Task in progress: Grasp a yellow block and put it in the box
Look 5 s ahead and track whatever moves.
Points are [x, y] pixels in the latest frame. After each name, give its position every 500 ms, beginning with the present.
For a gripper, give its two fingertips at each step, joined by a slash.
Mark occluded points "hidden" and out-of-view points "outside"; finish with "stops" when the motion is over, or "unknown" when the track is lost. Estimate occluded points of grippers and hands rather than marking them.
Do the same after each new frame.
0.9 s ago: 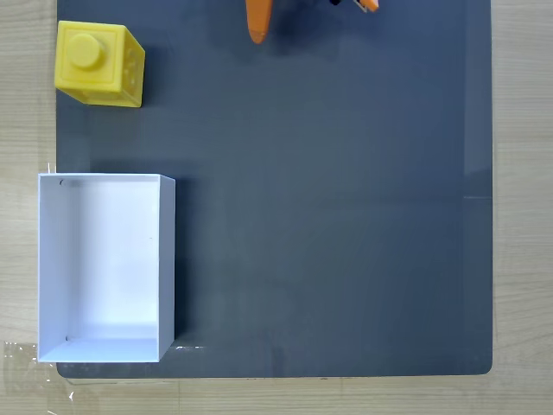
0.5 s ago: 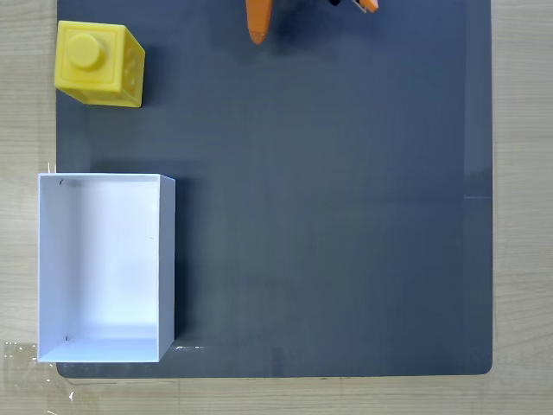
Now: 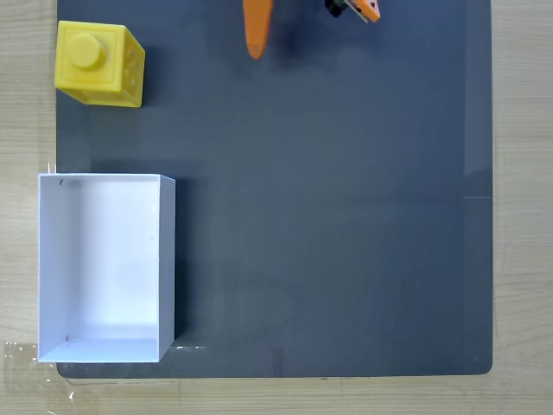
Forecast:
yellow block: [99, 64] [99, 64] [99, 64] [99, 64] [99, 64] [99, 64] [104, 64] [109, 61] [110, 60] [117, 61] [132, 63]
gripper: [272, 55]/[272, 53] [218, 89]/[220, 87] [110, 1]/outside outside [119, 15]/outside [146, 22]/outside [147, 35]/outside [143, 43]/[176, 1] [144, 43]/[176, 1] [151, 41]/outside [162, 46]/[186, 6]

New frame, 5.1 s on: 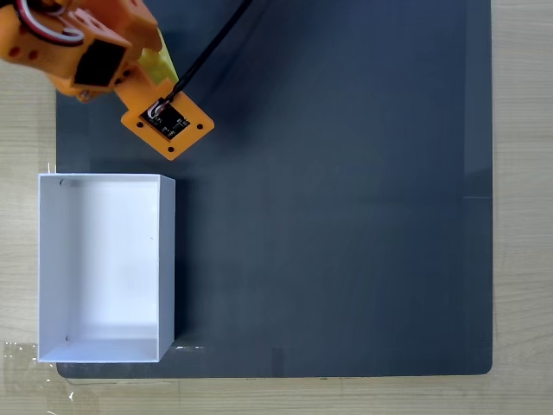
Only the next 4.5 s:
yellow block: [136, 63] [170, 96] [188, 137] [53, 251] [86, 264] [101, 290] [106, 308] stops
gripper: [160, 46]/[185, 6] [206, 69]/[228, 18] [238, 94]/[253, 45] [62, 224]/[99, 182] [102, 249]/[129, 208] [137, 249]/[158, 199] [130, 255]/[162, 180] [189, 110]/[195, 93] [298, 13]/[298, 11] [296, 35]/[296, 33]

